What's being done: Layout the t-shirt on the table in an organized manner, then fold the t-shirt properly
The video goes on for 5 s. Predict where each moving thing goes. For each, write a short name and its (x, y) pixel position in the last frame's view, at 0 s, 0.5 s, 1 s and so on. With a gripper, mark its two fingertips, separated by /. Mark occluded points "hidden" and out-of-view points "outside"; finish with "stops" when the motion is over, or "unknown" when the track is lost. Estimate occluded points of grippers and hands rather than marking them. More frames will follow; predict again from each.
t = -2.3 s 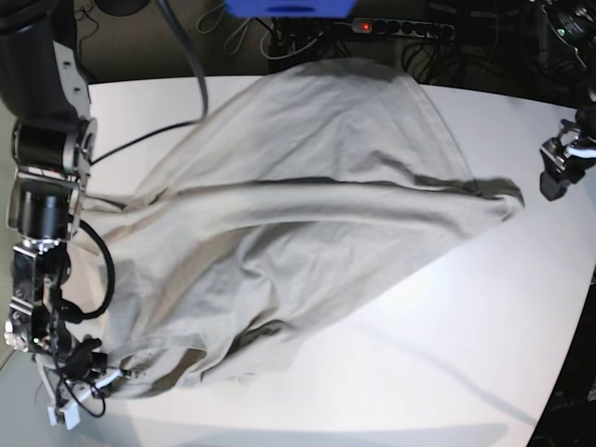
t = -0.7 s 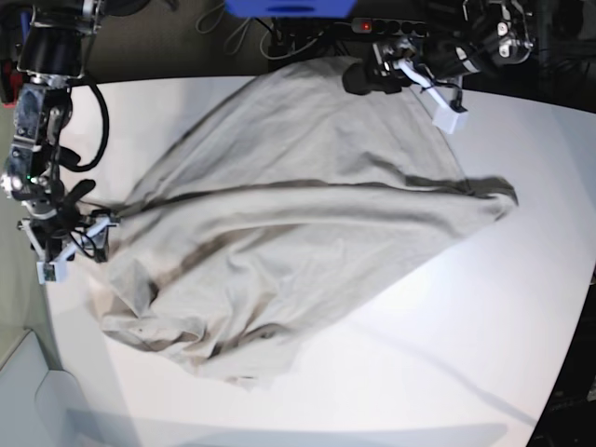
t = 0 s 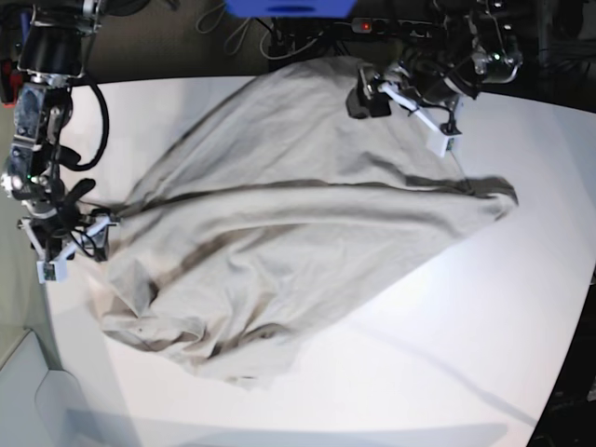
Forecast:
grey t-shirt: (289, 220) (319, 226) (337, 226) (345, 222) (346, 222) (346, 222) (346, 220) (349, 214) stops
robot's left gripper: (401, 107)/(353, 111) (428, 155)/(390, 169) (517, 193)/(475, 207) (531, 162)/(492, 179) (541, 109)/(503, 125) (521, 99)/(481, 116) (512, 97)/(478, 113) (505, 98)/(493, 103) (504, 101)/(502, 101) (507, 124)/(505, 124) (514, 149)/(512, 149)
robot's right gripper: (107, 259)/(78, 258) (107, 259)/(78, 258) (108, 255)/(79, 254) (134, 217)/(103, 219) (147, 184)/(115, 187) (147, 179)/(114, 183) (146, 174)/(114, 178) (148, 163)/(116, 167) (167, 129)/(136, 135) (179, 122)/(150, 127) (162, 125)/(161, 126)

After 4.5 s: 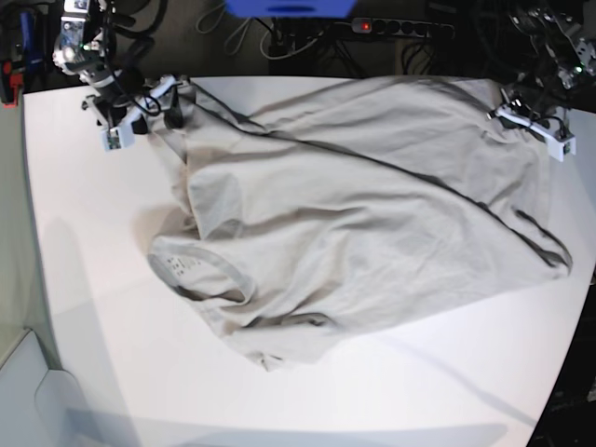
grey t-shirt: (352, 210) (352, 212) (335, 256) (332, 276) (355, 280) (371, 273) (366, 269) stops
robot's left gripper: (507, 124)/(505, 124) (514, 149)/(512, 149) (561, 203)/(560, 204) (577, 269)/(576, 270) (594, 338)/(593, 339) (586, 319)/(584, 320) (559, 260)/(558, 260) (550, 227)/(548, 227) (544, 224)/(543, 225) stops
robot's right gripper: (179, 122)/(150, 127) (162, 125)/(161, 126) (103, 219)/(101, 219) (49, 305)/(48, 305) outside (67, 293)/(66, 293) (288, 221)/(269, 226) (330, 185)/(299, 195) (341, 169)/(311, 179) (316, 189)/(286, 197) (336, 187)/(308, 195)

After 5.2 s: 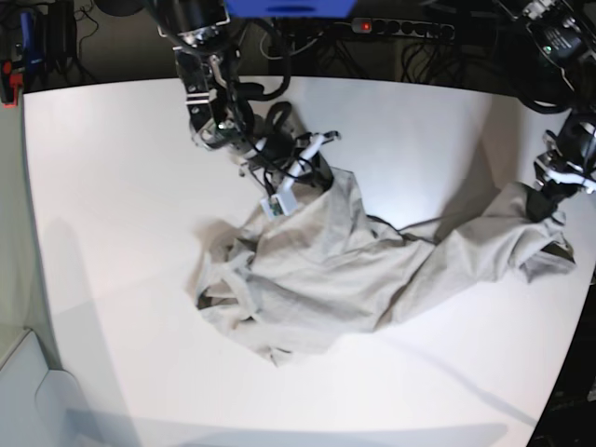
grey t-shirt: (363, 266) (369, 266) (375, 265) (368, 276) (359, 296) (303, 321) (267, 332) (258, 355) (270, 340) (275, 341) (280, 341)
robot's left gripper: (536, 217)/(534, 218) (471, 178)/(469, 178) (522, 209)/(521, 209) (580, 292)/(578, 292) (470, 357)/(468, 356) (456, 435)/(454, 434) outside outside outside outside (459, 418)/(447, 426)
robot's right gripper: (328, 182)/(326, 182) (323, 227)/(321, 228) (290, 300)/(288, 301) (147, 397)/(145, 397) (127, 410)/(125, 410) outside outside outside outside outside (119, 444)/(117, 443)

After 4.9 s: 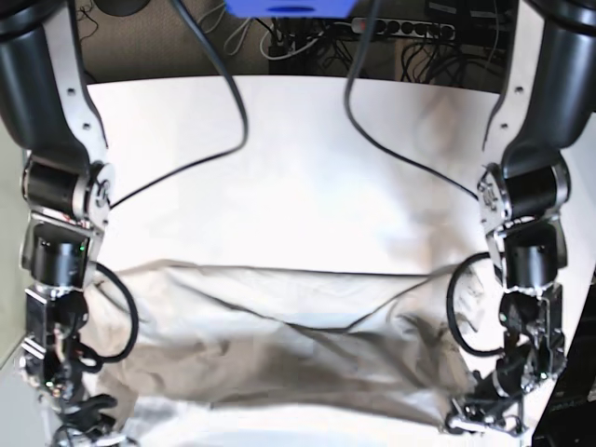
grey t-shirt: (279, 343) (283, 334) (284, 331) (284, 331) (284, 331) (284, 331) (284, 331) (291, 313) (292, 319) (293, 326) (291, 326)
robot's left gripper: (456, 432)/(452, 435) (463, 389)/(442, 401) (493, 310)/(470, 317) (503, 273)/(480, 279) (499, 260)/(477, 266) (500, 256)/(476, 260) (525, 238)/(503, 245) (533, 240)/(510, 246) (527, 241)/(502, 244) (545, 236)/(520, 242) (544, 232)/(518, 238)
robot's right gripper: outside (141, 404)/(117, 394) (108, 344)/(81, 337) (99, 294)/(74, 285) (95, 295)/(73, 286) (121, 305)/(97, 298) (114, 298)/(114, 298) (85, 303)/(83, 303) (112, 389)/(111, 388) (136, 430)/(133, 429) (173, 398)/(144, 400)

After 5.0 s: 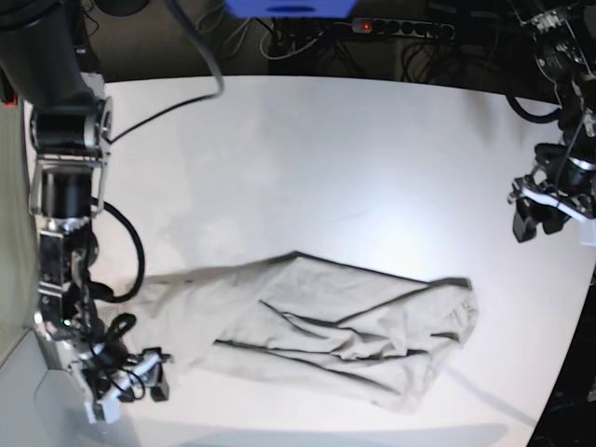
grey t-shirt: (291, 326) (291, 326) (291, 326) (291, 326) (276, 324) (254, 314) (244, 308) (244, 321) (253, 304) (240, 299) (233, 296)
robot's left gripper: (544, 232)/(518, 238) (540, 232)/(515, 237) (538, 230)/(513, 236) (537, 230)/(512, 236) (537, 234)/(511, 239) (536, 231)/(511, 238) (540, 249)/(514, 256) (527, 243)/(501, 249) (528, 229)/(502, 234) (530, 242)/(504, 247) (528, 241)/(502, 247)
robot's right gripper: (173, 398)/(144, 400) (137, 303)/(113, 298) (139, 301)/(115, 295) (154, 319)/(149, 318) (107, 328)/(106, 328) (75, 368)/(74, 368) (53, 276)/(52, 276) (78, 444)/(77, 444) (97, 348)/(95, 348) (117, 276)/(116, 276) (113, 290)/(85, 289)

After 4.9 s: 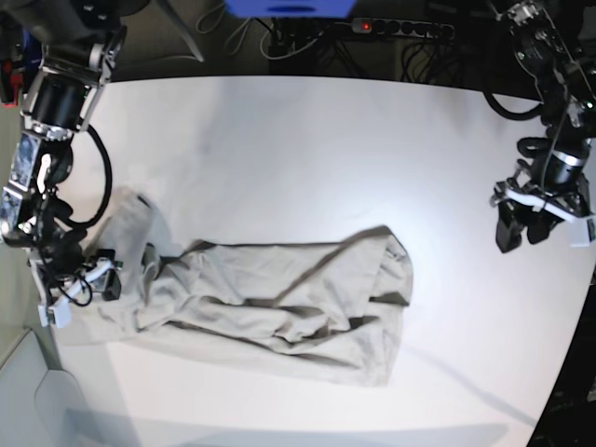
grey t-shirt: (233, 296) (233, 296) (233, 296) (233, 297) (227, 292) (214, 276) (218, 273) (224, 280) (226, 287) (228, 293) (228, 296)
robot's left gripper: (529, 242)/(503, 247) (528, 241)/(502, 247) (528, 240)/(502, 246) (529, 240)/(503, 246) (523, 241)/(498, 247) (502, 250)/(478, 256) (470, 240)/(446, 245) (495, 184)/(469, 187) (486, 186)/(460, 188) (380, 205)/(331, 193) (358, 210)/(310, 200)
robot's right gripper: (119, 294)/(94, 292) (123, 225)/(95, 221) (151, 202)/(126, 195) (141, 205)/(140, 205) (74, 205)/(73, 205) (7, 175)/(6, 174) (10, 259)/(9, 258) (17, 400)/(16, 400) outside (74, 419)/(72, 419) (77, 407)/(76, 407)

